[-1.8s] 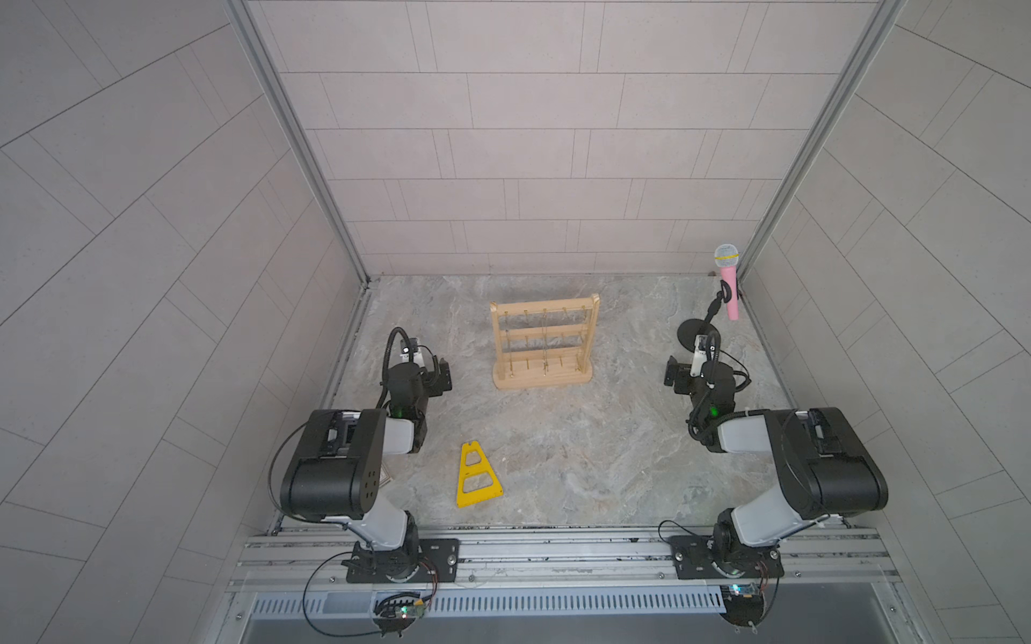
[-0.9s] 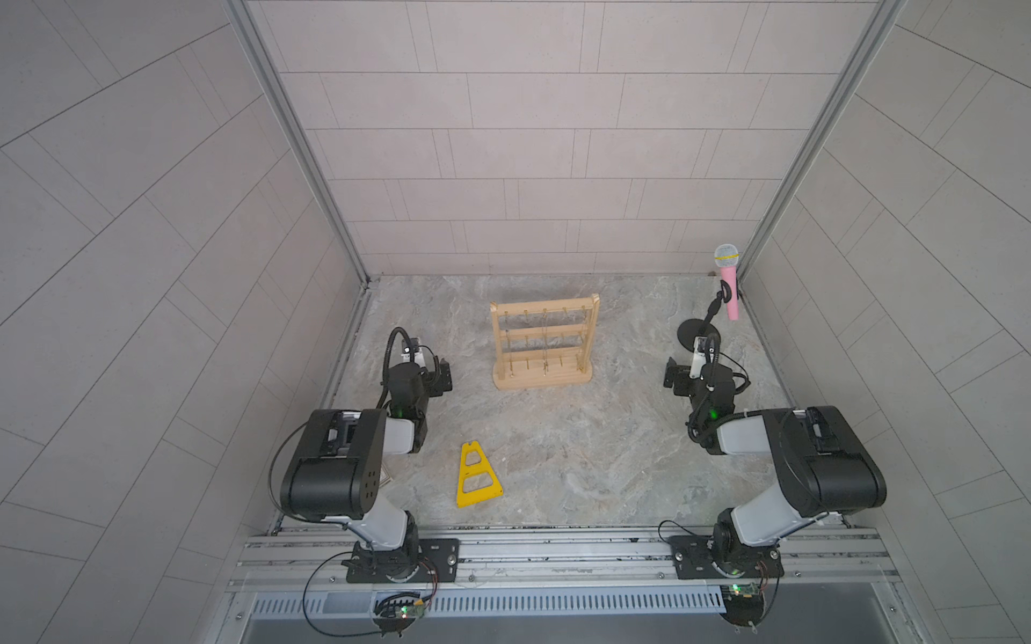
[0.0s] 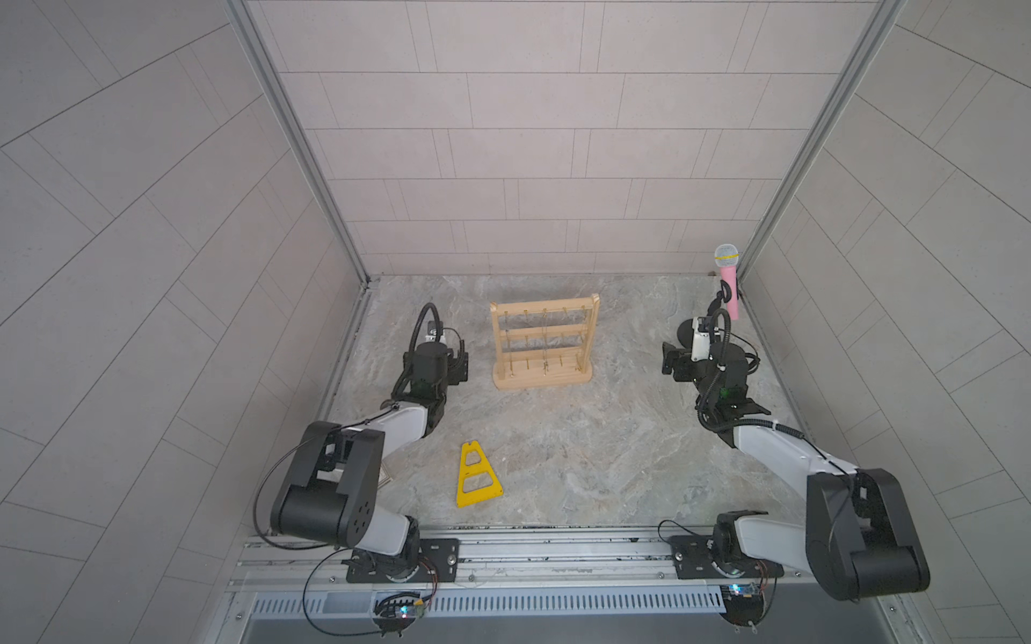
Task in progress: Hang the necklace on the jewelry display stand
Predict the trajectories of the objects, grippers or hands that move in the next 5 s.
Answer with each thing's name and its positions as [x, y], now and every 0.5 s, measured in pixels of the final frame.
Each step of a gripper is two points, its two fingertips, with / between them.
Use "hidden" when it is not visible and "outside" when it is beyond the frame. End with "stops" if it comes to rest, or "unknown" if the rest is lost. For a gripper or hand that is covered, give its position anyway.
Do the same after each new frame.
left gripper: [453, 349]/[466, 351] [472, 391]/[480, 396] [486, 375]/[497, 377] [497, 366]/[509, 366] [501, 361]/[512, 361] stops

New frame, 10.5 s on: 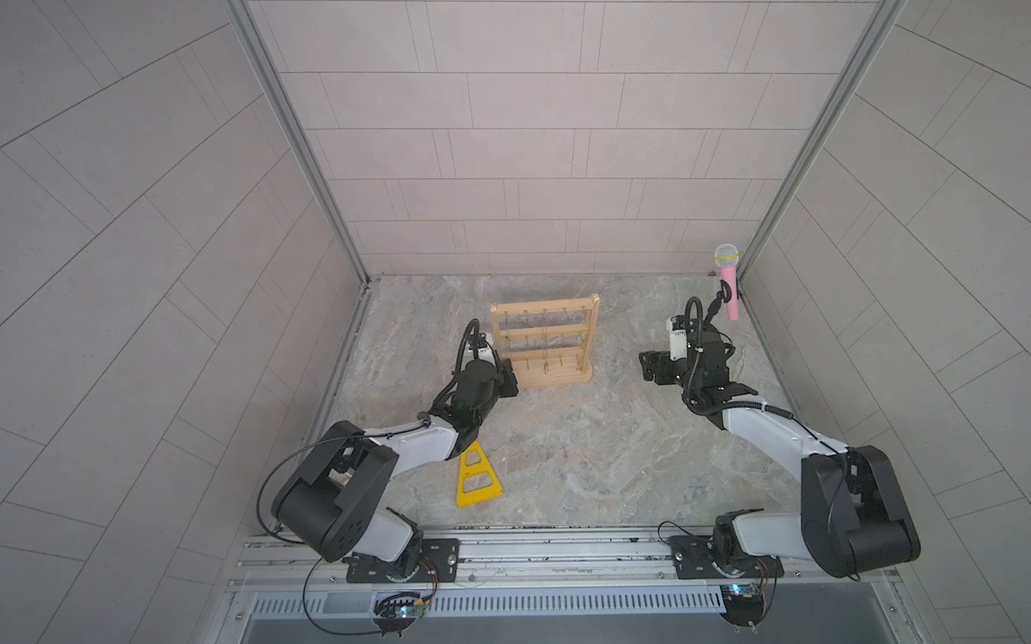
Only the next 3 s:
left gripper: [501, 361]/[511, 359] [501, 361]/[511, 359] [497, 361]/[507, 359] [482, 363]/[492, 362] [463, 362]/[473, 361] [443, 361]/[454, 360] [424, 359]/[435, 359]
right gripper: [641, 354]/[654, 354] [640, 353]/[653, 353] [640, 354]/[652, 354] [642, 355]/[655, 355] [651, 357]/[663, 358] [660, 359]/[672, 361] [670, 361]/[681, 364]

